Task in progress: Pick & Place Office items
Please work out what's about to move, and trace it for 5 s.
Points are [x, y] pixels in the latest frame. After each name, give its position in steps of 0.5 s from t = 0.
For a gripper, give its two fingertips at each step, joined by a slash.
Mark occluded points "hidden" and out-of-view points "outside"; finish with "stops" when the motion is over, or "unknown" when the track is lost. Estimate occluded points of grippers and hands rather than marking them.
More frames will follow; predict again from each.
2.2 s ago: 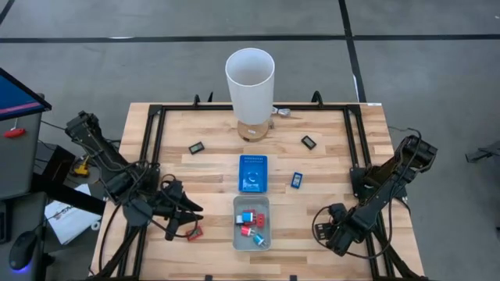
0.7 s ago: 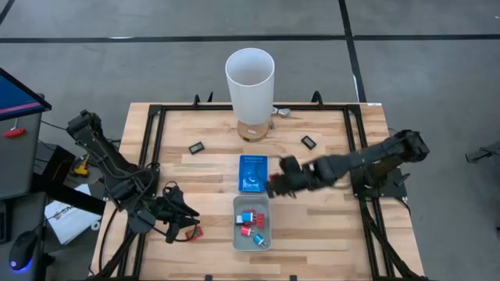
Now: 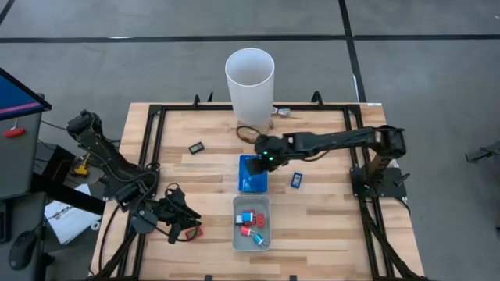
red display module: [257, 165] [252, 176] [252, 179] stops
robot's right gripper: [252, 170]/[258, 168] [249, 175]/[255, 173] [250, 174]/[257, 171] [247, 173]/[258, 169] [282, 175]/[296, 175] [289, 185]/[302, 188] [291, 179]/[303, 182] [291, 184]/[303, 187] [293, 183]/[302, 185] [295, 178]/[303, 179] [290, 178]/[297, 176]

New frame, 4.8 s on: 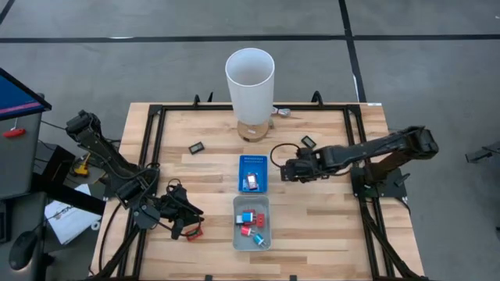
robot's left gripper: [203, 214]/[204, 219] [204, 214]/[204, 220] [204, 214]/[204, 220] [204, 214]/[204, 220] [204, 214]/[204, 220] [204, 214]/[204, 220] [204, 213]/[204, 219] [204, 213]/[204, 219] [206, 210]/[206, 216] [206, 209]/[207, 214] [208, 206]/[209, 211]
robot's right gripper: [292, 175]/[299, 175] [288, 184]/[294, 179] [268, 179]/[271, 172] [254, 182]/[257, 175] [255, 181]/[258, 174] [252, 175]/[259, 165] [269, 173]/[277, 164] [301, 168]/[310, 162] [311, 145]/[320, 140] [307, 142]/[316, 138] [306, 145]/[314, 140]

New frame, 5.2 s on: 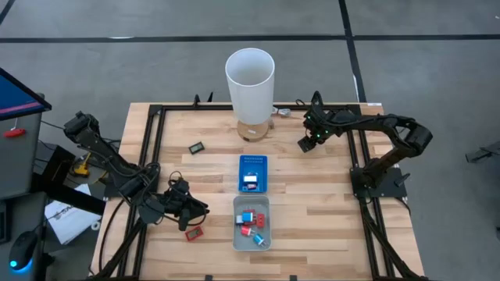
black display module: hidden hidden hidden [305, 158] [290, 183] [266, 182] [253, 173] [253, 176] [252, 177] [252, 176] hidden
robot's left gripper: [208, 207]/[209, 211] [208, 207]/[209, 211] [208, 206]/[209, 211] [208, 208]/[209, 214] [204, 214]/[205, 220] stops
robot's right gripper: [306, 146]/[313, 141] [306, 148]/[313, 143] [309, 148]/[314, 145] [305, 161]/[310, 158] [291, 188]/[295, 186] [262, 187]/[267, 183] [254, 176]/[259, 171] [255, 180]/[258, 174] [253, 181]/[256, 175] stops

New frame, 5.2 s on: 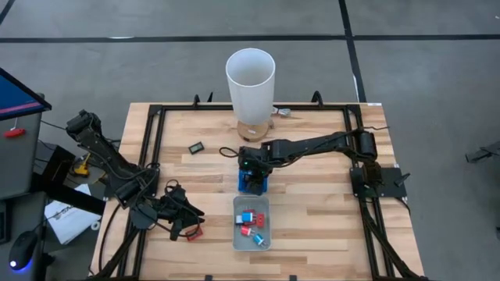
red display module: [194, 233] [194, 233] [194, 233] [194, 233] [194, 233] [194, 233] [194, 233] [194, 233] [197, 228] [211, 205] [224, 181]
robot's left gripper: [204, 215]/[205, 221] [204, 215]/[204, 221] [204, 215]/[204, 221] [203, 217]/[203, 223] [180, 234]/[179, 241] [174, 241]/[174, 249] [184, 230]/[188, 245] [189, 228]/[193, 240] [190, 228]/[193, 236] [198, 215]/[202, 222] [219, 180]/[222, 189]
robot's right gripper: [252, 182]/[254, 176] [251, 181]/[253, 174] [251, 182]/[253, 174] [246, 180]/[249, 172] [234, 185]/[238, 175] [249, 197]/[255, 187] [263, 204]/[269, 195] [266, 210]/[272, 200] [271, 215]/[277, 206] [276, 219]/[282, 210] [276, 220]/[282, 210]

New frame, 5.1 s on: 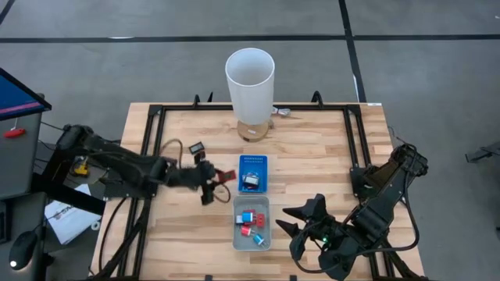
red display module: [227, 176] [237, 175] [250, 174] [250, 178] stops
robot's left gripper: [223, 174]/[225, 182] [232, 167]/[232, 175] [250, 169]/[250, 178] [248, 175]/[247, 183] [250, 176]/[250, 183] [247, 176]/[246, 183] [249, 174]/[248, 183] [249, 173]/[248, 183] [219, 152]/[223, 161] [200, 149]/[208, 158] [199, 143]/[206, 158]
robot's right gripper: [276, 220]/[282, 210] [279, 217]/[286, 208] [279, 216]/[286, 207] [279, 215]/[286, 207] [280, 215]/[287, 207] [280, 215]/[286, 207] [280, 214]/[287, 207] [280, 214]/[287, 206] stops

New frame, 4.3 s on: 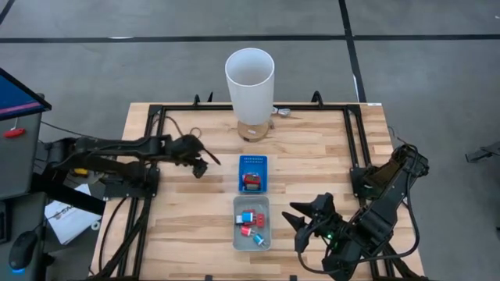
black display module: hidden hidden [196, 148] [196, 148] [196, 148] [196, 148] hidden hidden [237, 181] [244, 173] [249, 170]
robot's left gripper: [202, 156]/[209, 163] [202, 144]/[211, 156] [197, 135]/[205, 150] [192, 136]/[200, 149] [195, 142]/[203, 155] [197, 146]/[201, 153] [206, 160]/[208, 165] [229, 187]/[230, 194] [246, 176]/[247, 183] [249, 171]/[249, 178] [254, 166]/[254, 173]

